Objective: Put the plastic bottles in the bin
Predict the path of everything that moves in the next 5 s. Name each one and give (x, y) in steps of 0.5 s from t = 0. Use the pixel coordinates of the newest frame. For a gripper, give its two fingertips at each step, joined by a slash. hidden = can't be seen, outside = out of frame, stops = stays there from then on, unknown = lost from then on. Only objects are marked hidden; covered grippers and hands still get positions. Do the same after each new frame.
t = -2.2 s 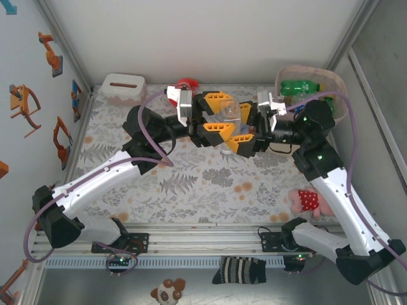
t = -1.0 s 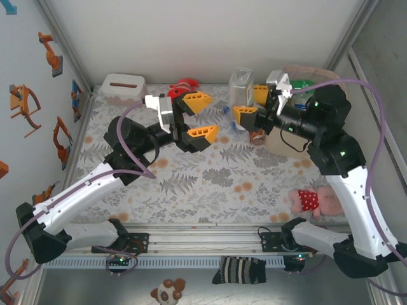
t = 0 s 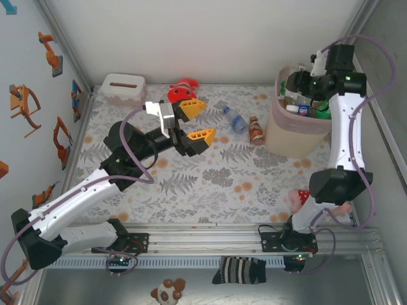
clear square bottle with white cap: (294, 85) (293, 93) (293, 100) stops
robot's left gripper: (206, 106)/(214, 131) (205, 109)/(214, 133) (204, 108)/(214, 133) (204, 109)/(214, 132) (203, 109)/(214, 131) (197, 114)/(211, 131) (190, 122)/(205, 135) (185, 123)/(201, 135) (184, 124)/(200, 135) stops
robot's right gripper: (289, 85)/(303, 89) (284, 98)/(297, 103) (287, 93)/(303, 100) (288, 94)/(296, 97) (285, 98)/(292, 101) (267, 89)/(275, 90) (236, 99)/(245, 96) (226, 113)/(238, 106) (224, 123)/(238, 114) (223, 127)/(236, 120) (224, 128)/(233, 124)

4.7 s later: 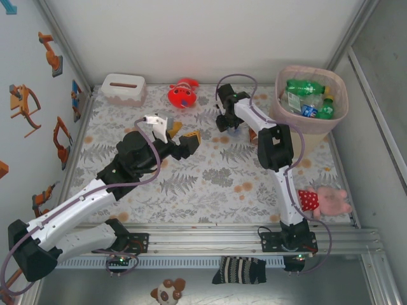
water bottle with blue cap: (230, 123) (230, 119) (236, 94) (277, 74) (301, 80) (319, 93) (330, 101) (330, 102) (331, 104) hidden (333, 104)
robot's right gripper: (223, 128)/(234, 123) (225, 124)/(233, 121) (229, 102)/(240, 99) (266, 77)/(279, 76) (309, 90)/(322, 92) (325, 102)/(340, 103) (323, 100)/(345, 103) (332, 98)/(340, 99) (330, 96)/(339, 98) (299, 84)/(312, 85) (250, 92)/(263, 89)

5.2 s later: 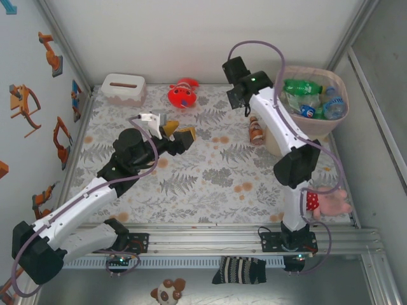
small bottle with brown label: (256, 131) (256, 131) (256, 131) (252, 131) (249, 123) (246, 112) (244, 101) (261, 100) (279, 100) (289, 100) (288, 101)
robot's left gripper: (179, 122)/(194, 130) (175, 122)/(190, 130) (172, 124)/(187, 131) stops
robot's right gripper: (238, 101)/(251, 97) (235, 112)/(247, 106) (244, 118)/(255, 113) (243, 122)/(253, 119) (242, 123)/(249, 121) (237, 111)/(244, 110) (235, 84)/(242, 84) (278, 60)/(286, 62) (289, 69)/(296, 72) (283, 82)/(290, 85) (282, 84)/(290, 87)

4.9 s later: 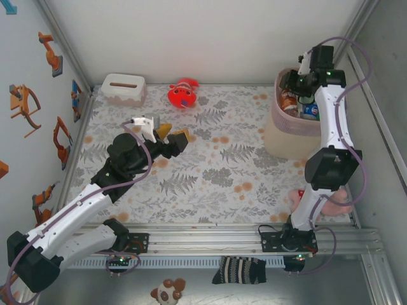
clear square bottle with white cap: (294, 105) (295, 105) (295, 106) (296, 106) (295, 105) (295, 105) (295, 105) (295, 104) (294, 102) (293, 99) (293, 97)
water bottle with blue cap: hidden hidden (332, 103) hidden hidden hidden (332, 102) (332, 101) (331, 100) (330, 96) (329, 94)
small bottle with brown label: (288, 101) (287, 101) (285, 99) (284, 97) (284, 96) (284, 96) (284, 96) (284, 95) (283, 93) (283, 89) (282, 88)
beige bin with pink rim: (305, 113) (305, 113) (305, 113) (305, 113) (305, 112) (305, 112) (305, 112) (304, 111) (304, 109) (303, 105) (302, 104)
green bottle with yellow cap: hidden (304, 90) (304, 90) (306, 90) hidden (310, 89) (310, 89) (310, 88) (311, 86) (309, 82) (309, 81)
Pepsi bottle: (311, 109) (311, 110) (311, 110) (312, 110) (313, 109) (312, 109) (312, 109) (312, 108) (311, 106) (311, 102) (310, 101)
robot's left gripper: (171, 125)/(187, 132) (171, 125)/(187, 131) (173, 124)/(189, 131) (175, 125)/(190, 132) (175, 125)/(190, 131) (173, 125)/(189, 132) (153, 127)/(176, 132) (129, 142)/(152, 145) (115, 143)/(138, 144) stops
robot's right gripper: (282, 85)/(289, 87) (282, 79)/(296, 84) (293, 83)/(299, 85) (288, 93)/(291, 95) (289, 88)/(294, 89) (301, 102)/(313, 105) (291, 147)/(316, 154) (283, 157)/(305, 163) (281, 146)/(302, 151) (279, 142)/(301, 146) (278, 142)/(300, 146)

